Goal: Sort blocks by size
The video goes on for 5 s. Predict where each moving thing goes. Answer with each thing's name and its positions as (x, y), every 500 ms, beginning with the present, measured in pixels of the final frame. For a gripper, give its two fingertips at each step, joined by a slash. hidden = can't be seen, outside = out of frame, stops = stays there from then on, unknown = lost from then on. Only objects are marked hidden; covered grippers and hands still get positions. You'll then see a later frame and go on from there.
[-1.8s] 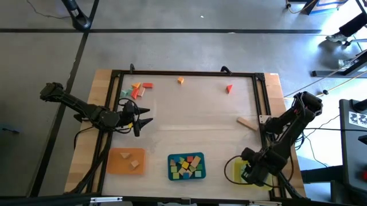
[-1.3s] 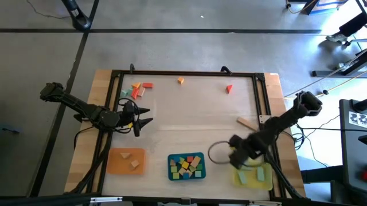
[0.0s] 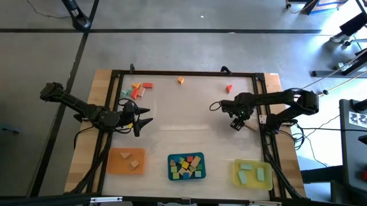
plain wooden rectangular block: (243, 121) (243, 121) (243, 121) hidden hidden hidden hidden hidden (253, 180) stops
robot's right gripper: (241, 123)/(246, 117) (240, 125)/(244, 119) (241, 123)/(243, 120) (228, 128)/(230, 124) (231, 152)/(233, 147) (247, 170)/(250, 165) (251, 173)/(255, 169) (244, 170)/(250, 163) (234, 145)/(240, 136) (237, 126)/(243, 118) (244, 124)/(250, 116)

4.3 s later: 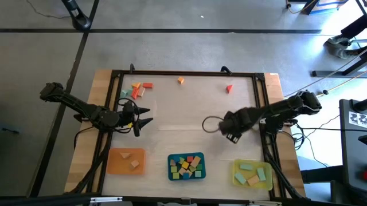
robot's right gripper: (236, 131)/(242, 123) (240, 123)/(246, 115) (247, 128)/(252, 121) (247, 128)/(253, 122) (249, 127)/(251, 124) (248, 126)/(250, 124) (248, 128)/(253, 121) (248, 130)/(254, 124) (249, 130)/(252, 127) (241, 125)/(244, 122) (231, 120)/(233, 117)

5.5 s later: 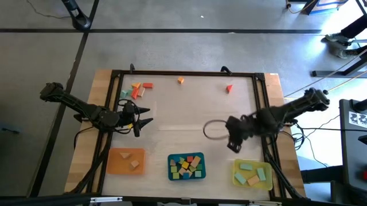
robot's right gripper: (229, 140)/(232, 136) (242, 160)/(244, 156) (243, 167)/(248, 163) (248, 165)/(255, 159) (230, 144)/(235, 136) (219, 119)/(225, 111) (221, 97)/(229, 93) (222, 85)/(231, 83) (224, 86)/(233, 87) stops

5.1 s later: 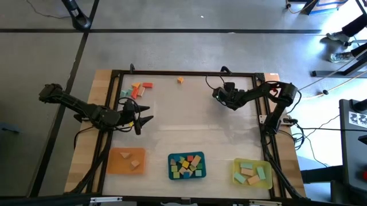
red triangular block: hidden hidden (221, 90) (209, 99) (196, 108) (182, 116) (167, 127) (152, 142) (140, 152) (134, 156) (136, 158)
plain wooden triangular block: (134, 164) (134, 164) (134, 164) (134, 164) (134, 164) (134, 164) (134, 164) (134, 164) (134, 164) (134, 164) (125, 170)
robot's right gripper: (225, 88)/(231, 88) (226, 89)/(228, 89) (219, 95)/(221, 95) (211, 104)/(212, 103) (197, 111)/(198, 110) (183, 119)/(184, 118) (172, 132)/(172, 130) (155, 145)/(155, 143) (141, 154)/(140, 151) (137, 155)/(136, 153) (140, 158)/(138, 151)

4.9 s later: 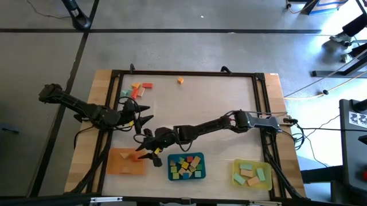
red rectangular block: (147, 85) (147, 85) (147, 85) (147, 85) (147, 85) hidden (150, 87) (154, 94) (155, 95) (157, 101) (160, 112)
robot's left gripper: (150, 108)/(153, 116) (148, 108)/(151, 117) (148, 105)/(152, 112) (139, 94)/(146, 98) (143, 91)/(149, 97) (146, 87)/(148, 95) (148, 89)/(150, 96) (155, 97)/(157, 104) (153, 90)/(155, 97) (153, 96)/(155, 101) (157, 100)/(158, 103)
robot's right gripper: (138, 158)/(137, 151) (162, 155)/(160, 147) (185, 133)/(185, 126) (198, 112)/(201, 106) (198, 114)/(201, 108) (199, 115)/(202, 109) (199, 115)/(202, 109) (199, 115)/(202, 109) (199, 115)/(202, 109) (199, 115)/(202, 109) (197, 118)/(199, 112)

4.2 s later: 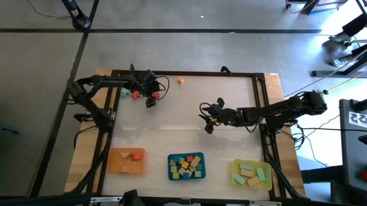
red rectangular block: (155, 94) (158, 106) (162, 117) (165, 127) (166, 133) (167, 133) (171, 136) (186, 144) (201, 152) hidden hidden
robot's left gripper: (153, 93)/(155, 100) (154, 96)/(155, 99) (161, 107)/(161, 111) (165, 128)/(164, 132) (166, 133)/(165, 136) (167, 133)/(165, 136) (167, 133)/(166, 137) (170, 133)/(168, 136) (169, 131)/(167, 135) stops
robot's right gripper: (199, 115)/(202, 109) (199, 116)/(201, 110) (195, 121)/(196, 114) (183, 131)/(182, 124) (172, 136)/(171, 129) (167, 137)/(166, 130) (168, 135)/(167, 133) (176, 138)/(176, 136) (196, 152)/(195, 149) (225, 160)/(226, 158) (247, 162)/(248, 160)

